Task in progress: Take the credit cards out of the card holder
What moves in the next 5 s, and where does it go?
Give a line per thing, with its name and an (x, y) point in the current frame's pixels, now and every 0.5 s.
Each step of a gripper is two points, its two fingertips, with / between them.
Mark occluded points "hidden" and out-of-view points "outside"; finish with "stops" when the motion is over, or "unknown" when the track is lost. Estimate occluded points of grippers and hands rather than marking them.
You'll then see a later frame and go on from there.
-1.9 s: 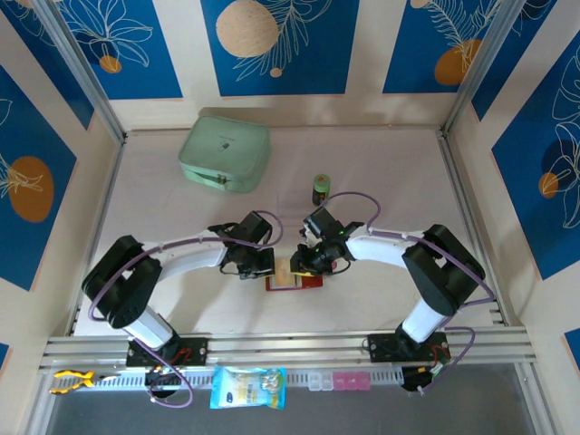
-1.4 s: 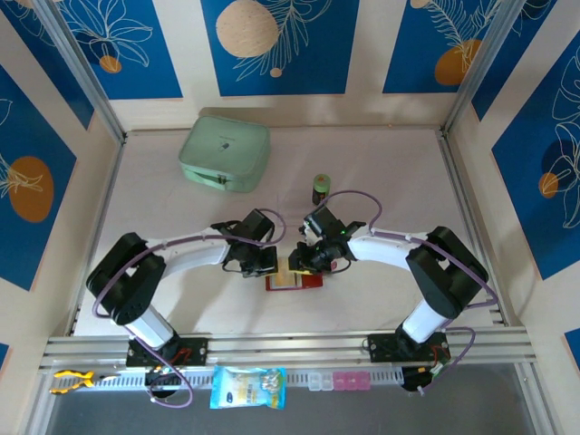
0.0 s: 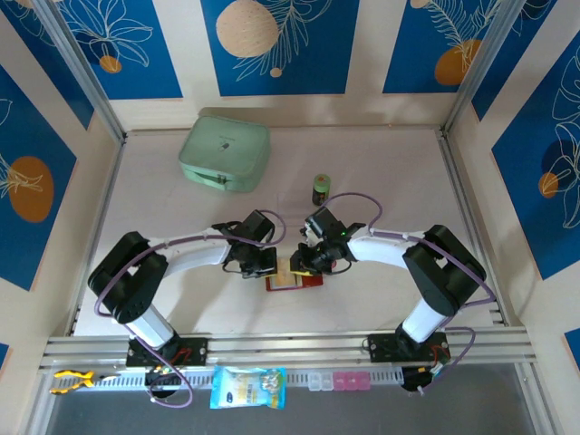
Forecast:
gold credit card: (285, 272) (285, 272) (285, 272) (285, 272) (286, 271) (286, 270) (286, 270) (286, 270) (287, 270) (292, 269) (301, 263)
robot's right gripper: (299, 259)/(303, 261) (297, 261)/(302, 262) (297, 260)/(299, 261) (297, 259)/(303, 260) (301, 256)/(307, 258) (303, 257)/(309, 259) (302, 258)/(307, 260) (301, 260)/(305, 262) (300, 260)/(303, 261) (303, 258)/(304, 258) (316, 254)/(316, 254)

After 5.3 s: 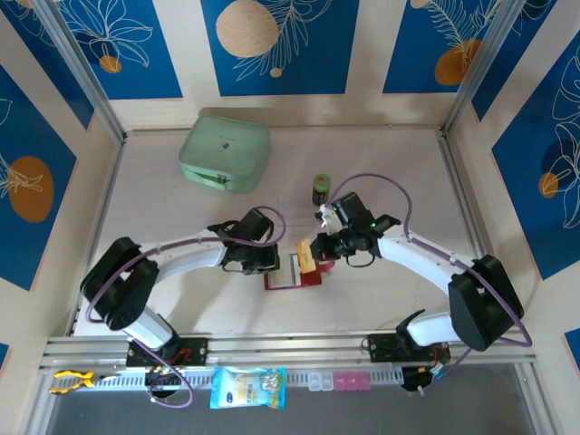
gold credit card: (305, 256) (302, 221) (297, 199) (298, 199) (299, 209) (297, 217) stops
robot's left gripper: (276, 260)/(277, 260) (259, 250)/(262, 250) (246, 248)/(250, 247) (241, 248)/(245, 246) (240, 250)/(244, 248) (239, 252)/(243, 251) (240, 253)/(244, 251) (248, 252)/(252, 250) (266, 259)/(267, 258) (266, 265)/(266, 265) (266, 264)/(266, 264)
robot's right gripper: (321, 243)/(321, 243) (319, 208)/(319, 208) (313, 187)/(313, 187) (313, 190)/(313, 190) (314, 201)/(314, 201) (308, 209)/(308, 209) (310, 213)/(310, 205) (308, 197)/(311, 188) (295, 225)/(300, 222) (302, 243)/(307, 243) (298, 251)/(305, 253)

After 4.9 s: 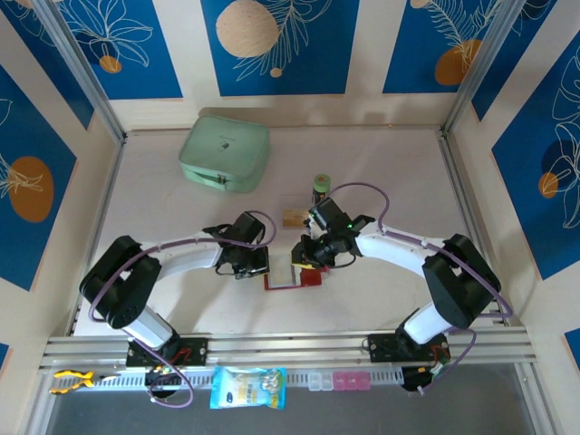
robot's left gripper: (266, 264)/(266, 264) (265, 264)/(265, 264) (265, 264)/(265, 264) (265, 264)/(265, 264) (264, 264)/(264, 264) (264, 264)/(264, 264) (265, 263)/(265, 263) (266, 263)/(266, 263) (265, 263)/(265, 263) (265, 263)/(265, 263) (271, 255)/(274, 254)
robot's right gripper: (300, 251)/(306, 253) (291, 254)/(298, 257) (290, 258)/(295, 260) (292, 259)/(297, 260) (294, 258)/(299, 259) (299, 258)/(302, 259) (298, 255)/(301, 256) (291, 261)/(296, 262) (293, 260)/(298, 261) (297, 259)/(301, 260) (298, 262)/(302, 263)

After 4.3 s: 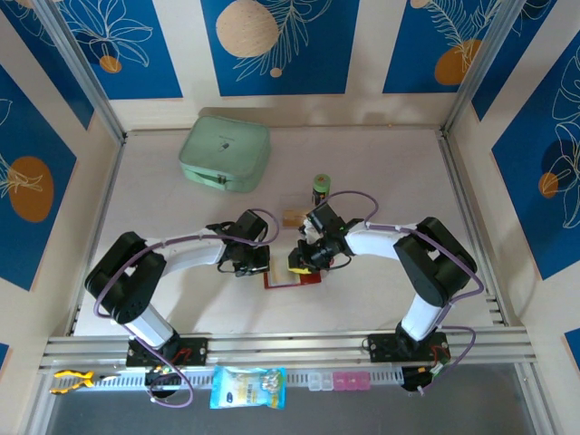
robot's left gripper: (265, 263)/(265, 263) (268, 256)/(268, 256) (274, 260)/(281, 257) (285, 256)/(291, 253) (301, 255)/(313, 249) (302, 254)/(315, 249) (271, 253)/(280, 250) (265, 264)/(269, 263) stops
robot's right gripper: (296, 259)/(301, 260) (298, 261)/(302, 262) (298, 262)/(302, 263) (301, 259)/(305, 260) (327, 240)/(331, 242) (331, 246)/(335, 248) (305, 254)/(310, 255) (297, 257)/(302, 258) stops

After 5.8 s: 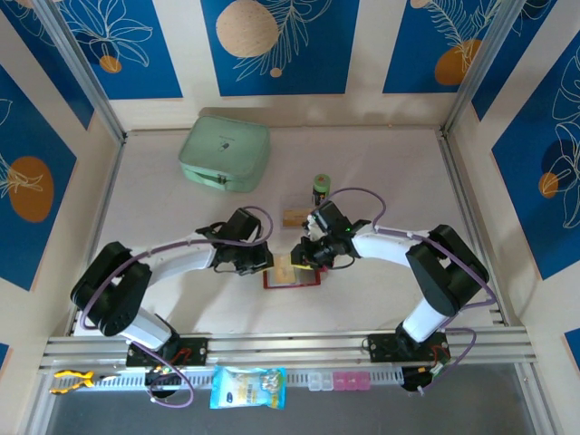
gold credit card: (285, 269) (285, 269) (285, 269) (285, 269) (287, 266) (294, 259) (300, 252) (303, 239) (303, 223) (303, 209) (301, 208)
robot's left gripper: (269, 259)/(271, 258) (275, 263)/(275, 263) (274, 264)/(274, 264) (274, 264)/(274, 264) (273, 264)/(273, 264) (273, 264)/(273, 264) (271, 261)/(271, 261) (264, 252)/(265, 251) (256, 256)/(259, 255) stops
robot's right gripper: (299, 253)/(303, 254) (297, 253)/(302, 254) (298, 257)/(303, 259) (296, 258)/(299, 259) (299, 259)/(301, 260) (312, 254)/(312, 254) (318, 244)/(318, 244) (317, 228)/(317, 228) (316, 204)/(316, 203) (317, 198)/(317, 198) (316, 193)/(316, 193)

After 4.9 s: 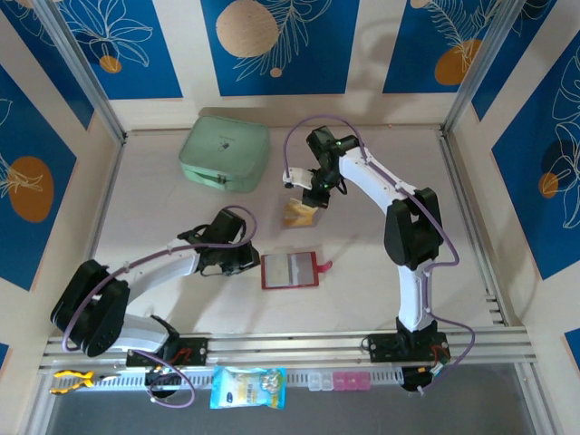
robot's left gripper: (253, 256)/(256, 255) (252, 256)/(255, 254) (251, 257)/(254, 255) (252, 257)/(255, 256) (259, 257)/(261, 256) (265, 262)/(265, 262) stops
robot's right gripper: (316, 197)/(316, 197) (314, 194)/(314, 194) (316, 203)/(316, 202) (314, 202)/(316, 197) (305, 211)/(309, 208) (301, 236)/(306, 236) (294, 246)/(301, 248) (287, 250)/(295, 253) (284, 254)/(292, 257) (285, 257)/(293, 259) (288, 256)/(296, 258)

